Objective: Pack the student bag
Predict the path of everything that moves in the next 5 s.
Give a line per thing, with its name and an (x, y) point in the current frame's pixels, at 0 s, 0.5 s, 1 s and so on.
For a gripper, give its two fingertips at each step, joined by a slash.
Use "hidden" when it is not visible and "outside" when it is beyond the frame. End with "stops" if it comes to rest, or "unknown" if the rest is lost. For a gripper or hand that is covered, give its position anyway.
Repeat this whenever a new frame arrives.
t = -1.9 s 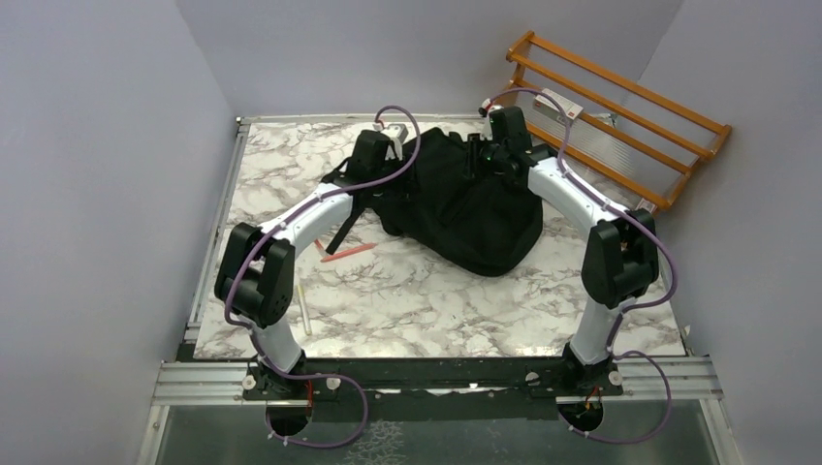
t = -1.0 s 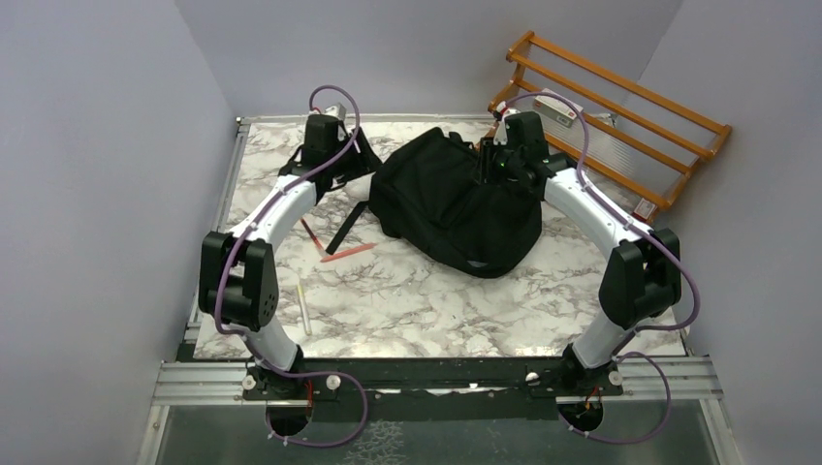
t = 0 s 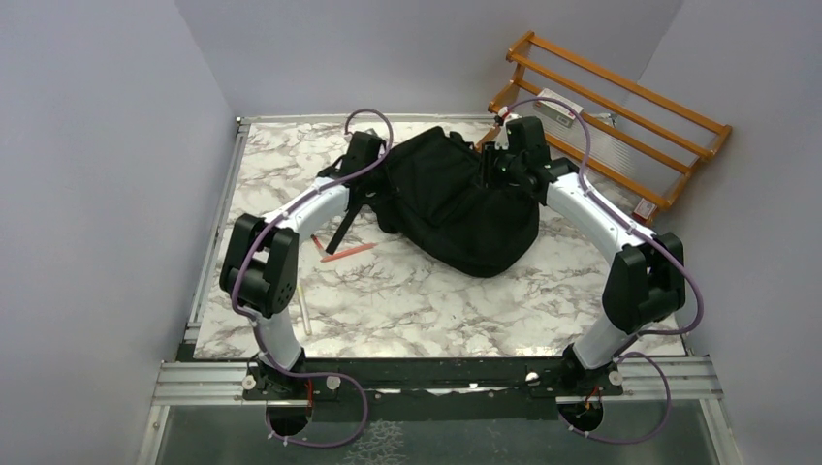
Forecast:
black backpack: (455, 200) (428, 193) stops
robot's left gripper: (394, 193)/(397, 192) (374, 157)/(374, 157) (355, 146)/(367, 145) (376, 149)/(392, 150) (398, 169)/(413, 172) (397, 179)/(412, 181) stops

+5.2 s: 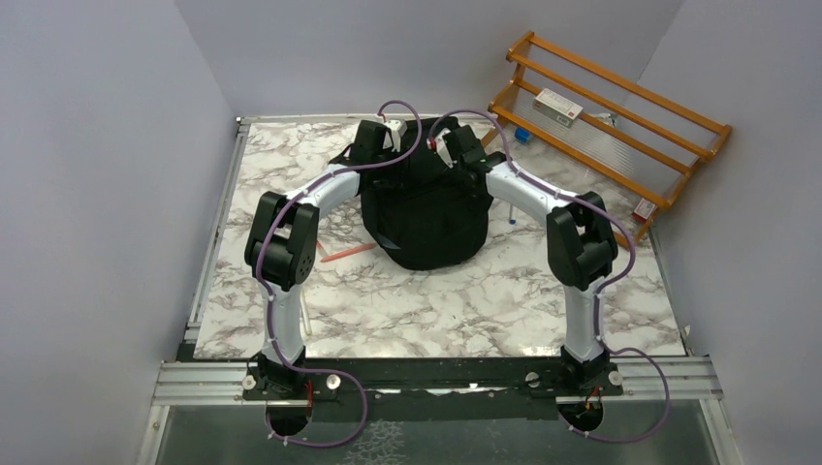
robot's left gripper: (398, 180)/(412, 182) (397, 180)/(411, 182) (397, 179)/(410, 182) (397, 180)/(410, 182) (396, 180)/(410, 182) (396, 180)/(410, 182) (397, 180)/(411, 182) (398, 180)/(412, 182) (399, 179)/(413, 181) (400, 179)/(415, 182) (438, 167)/(455, 179)
robot's right gripper: (475, 183)/(481, 177) (476, 178)/(476, 178) (476, 174)/(476, 174) (473, 172)/(478, 171) (475, 169)/(475, 169) (482, 168)/(482, 168) (488, 181)/(488, 181) (481, 189)/(481, 189) (464, 204)/(464, 204) (465, 198)/(465, 198) (474, 186)/(474, 186)

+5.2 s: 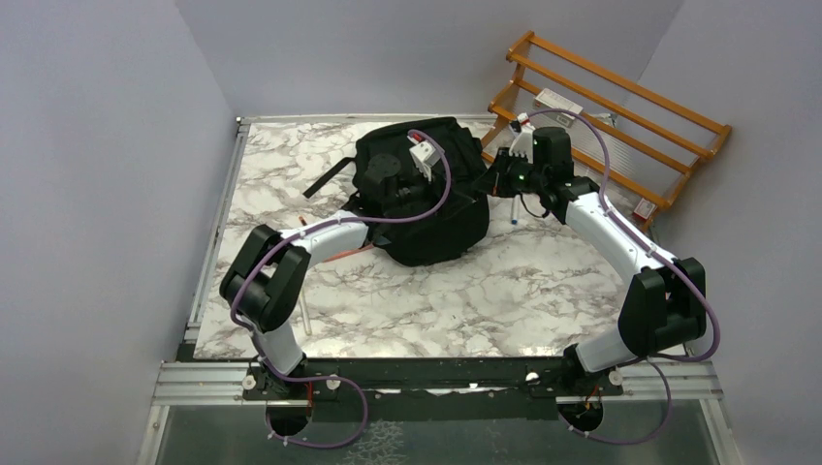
robot's left gripper: (455, 182)/(470, 198) (460, 183)/(473, 198) (467, 183)/(478, 195) (472, 185)/(481, 195) (478, 191)/(479, 192) (480, 193)/(480, 193) (479, 199)/(479, 199) (478, 202)/(478, 202) (469, 211)/(469, 211) (450, 224)/(450, 224) (421, 224)/(421, 224)
robot's right gripper: (474, 185)/(474, 185) (472, 184)/(472, 184) (471, 184)/(471, 184) (469, 185)/(469, 185) (470, 185)/(470, 185) (488, 170)/(502, 175) (482, 181)/(496, 190) (476, 189)/(479, 191) (483, 190)/(483, 190) stops

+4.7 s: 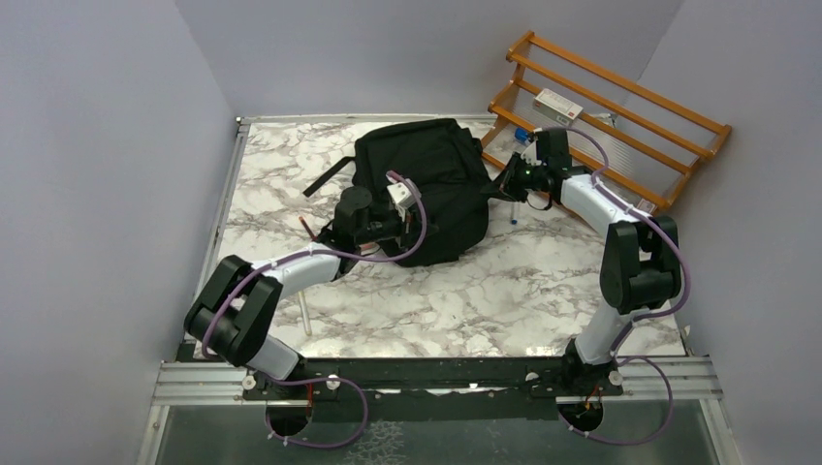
robot's left gripper: (438, 227)/(438, 227) (410, 222)/(410, 222) (409, 224)/(409, 224) (409, 221)/(409, 221) (412, 209)/(413, 210) (412, 207)/(414, 209) (405, 208)/(416, 210) (409, 217)/(422, 218) (411, 235)/(424, 235) (419, 249)/(430, 247) (425, 252)/(428, 251)
robot's right gripper: (486, 192)/(486, 192) (488, 192)/(488, 192) (496, 180)/(505, 183) (443, 197)/(450, 191) (429, 218)/(435, 207) (431, 215)/(437, 204) (430, 239)/(436, 234) (440, 269)/(447, 266) stops

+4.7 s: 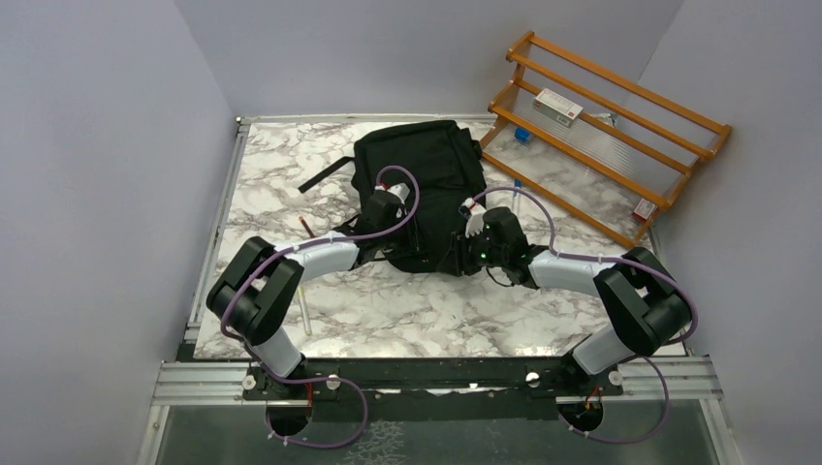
robot's left gripper: (422, 249)/(432, 248) (426, 250)/(426, 250) (430, 246)/(430, 246) (435, 242)/(435, 242) (428, 234)/(428, 234) (423, 232)/(423, 232) (409, 228)/(409, 228) (387, 213)/(387, 213) (367, 198)/(367, 198) (363, 188)/(363, 188) (362, 174)/(362, 174)
robot's right gripper: (437, 268)/(444, 265) (438, 268)/(444, 266) (438, 266)/(444, 264) (442, 253)/(452, 240) (432, 250)/(437, 231) (427, 261)/(429, 245) (428, 248)/(428, 248) (433, 243)/(433, 243) (438, 242)/(438, 242) (444, 243)/(444, 243) (449, 245)/(449, 245)

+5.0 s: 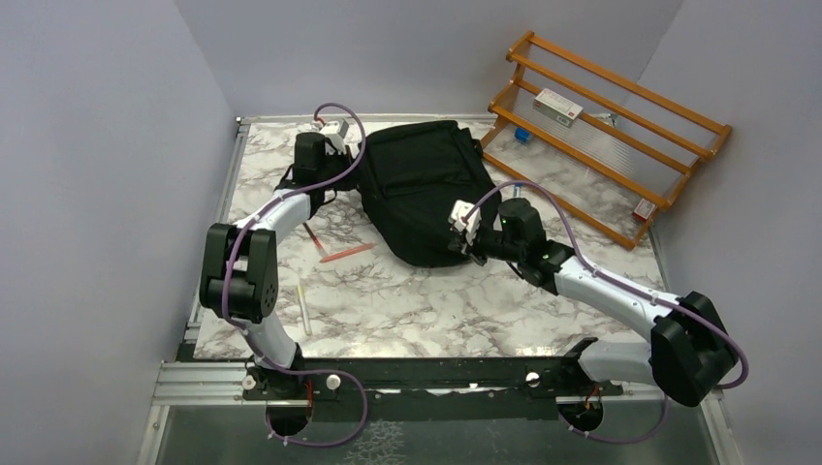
robot's left gripper: (362, 173)/(362, 173) (354, 152)/(354, 152) (347, 151)/(354, 151) (359, 195)/(370, 194) (368, 211)/(379, 210) (366, 218)/(378, 216) (369, 219)/(381, 217) stops
robot's right gripper: (449, 245)/(449, 245) (450, 260)/(452, 253) (439, 244)/(445, 233) (421, 192)/(432, 188) (430, 179)/(445, 177) (453, 159)/(466, 159) (449, 158)/(459, 157) (451, 163)/(459, 162) (455, 166)/(455, 166) (444, 167)/(444, 167) (424, 172)/(424, 172)

